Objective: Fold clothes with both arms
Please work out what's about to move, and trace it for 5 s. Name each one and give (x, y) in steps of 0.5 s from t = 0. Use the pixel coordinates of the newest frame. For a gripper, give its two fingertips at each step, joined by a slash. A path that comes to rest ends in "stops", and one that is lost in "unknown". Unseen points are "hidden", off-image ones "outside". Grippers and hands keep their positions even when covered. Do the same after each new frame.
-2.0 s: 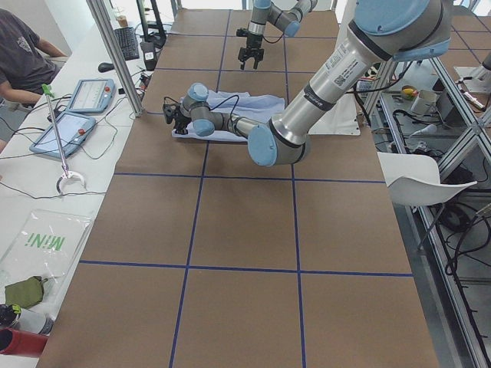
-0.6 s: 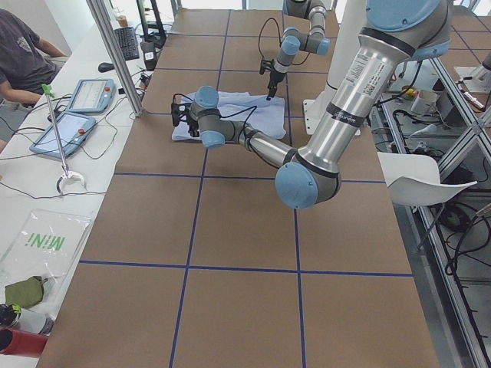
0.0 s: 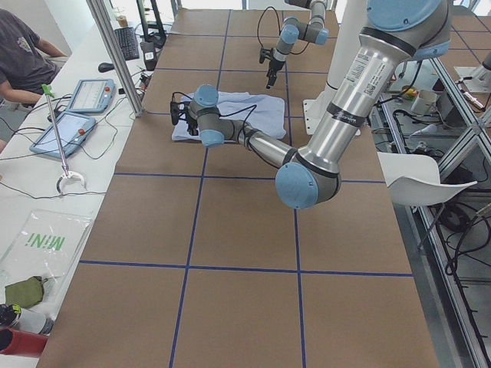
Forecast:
robot's left gripper: (189, 131)/(189, 124) (188, 132)/(188, 124) (186, 139)/(186, 132) stops
robot's right gripper: (268, 89)/(268, 78) (256, 93)/(257, 83) (250, 103)/(251, 93) (246, 97)/(247, 86) (250, 86)/(250, 76) (253, 88)/(259, 81) (264, 93)/(275, 90) (272, 98)/(283, 96) (272, 103)/(283, 101) stops

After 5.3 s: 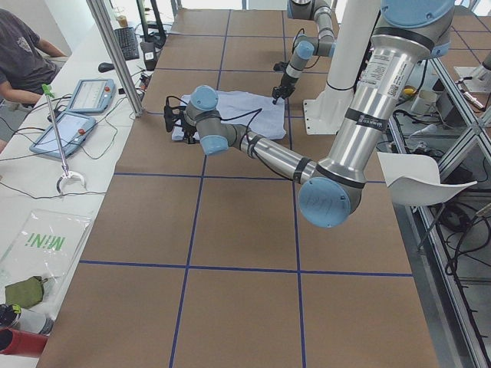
robot's left gripper: (185, 139)/(184, 132) (185, 139)/(185, 131) (186, 139)/(185, 132) (195, 134)/(194, 126) (241, 126)/(238, 119) (271, 133)/(267, 126) (284, 137)/(279, 130) (288, 137)/(283, 131) (284, 136)/(283, 134) (284, 123)/(284, 122) (287, 107)/(287, 107)
robot's right gripper: (274, 105)/(281, 104) (277, 104)/(278, 104) (278, 104)/(278, 104) (277, 101)/(278, 101) (277, 98)/(278, 98) (278, 98)/(278, 98) (278, 98)/(278, 98) (278, 98)/(278, 98) (278, 97)/(278, 97) (278, 95)/(278, 95) (283, 81)/(284, 81)

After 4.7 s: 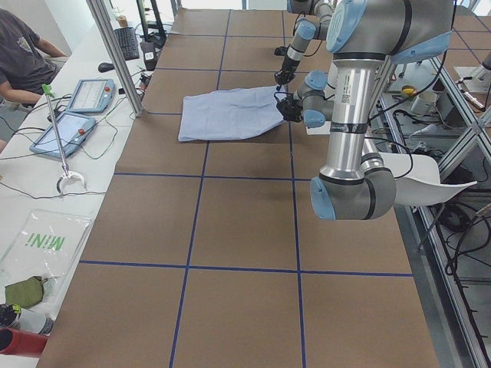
light blue shirt: (231, 114) (241, 111) (247, 109) (243, 111) (238, 113) (234, 114) (231, 113) stops
robot's left gripper: (285, 118)/(285, 118) (289, 99)/(289, 99) (281, 88)/(280, 88) (254, 95)/(254, 94) (234, 105)/(233, 104) (220, 114)/(220, 113) (204, 126)/(203, 126) (198, 134)/(192, 119) (192, 143)/(191, 124) (173, 180)/(183, 160) (163, 224)/(181, 204)
robot's right gripper: (278, 91)/(279, 91) (286, 75)/(287, 75) (275, 64)/(275, 64) (251, 71)/(252, 71) (238, 79)/(239, 79) (228, 86)/(229, 86) (211, 96)/(213, 95) (198, 86)/(209, 84) (200, 68)/(209, 64) (211, 37)/(215, 31) (232, 10)/(232, 2)

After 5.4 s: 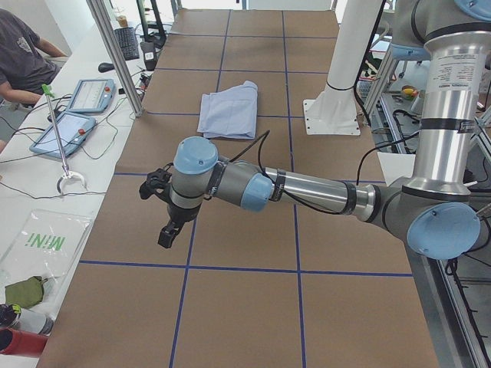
robot's left gripper: (169, 245)/(186, 221) (185, 253)/(196, 226) (181, 280)/(192, 252) (178, 285)/(190, 256) (183, 280)/(194, 251) (187, 271)/(196, 242) (188, 264)/(198, 238) (188, 265)/(198, 239) (190, 261)/(199, 234) (191, 261)/(200, 234) (195, 264)/(203, 237)
robot's right gripper: (239, 5)/outside (241, 9)/(241, 2) (244, 13)/(244, 6) (247, 13)/(247, 6) (246, 14)/(246, 7) stops

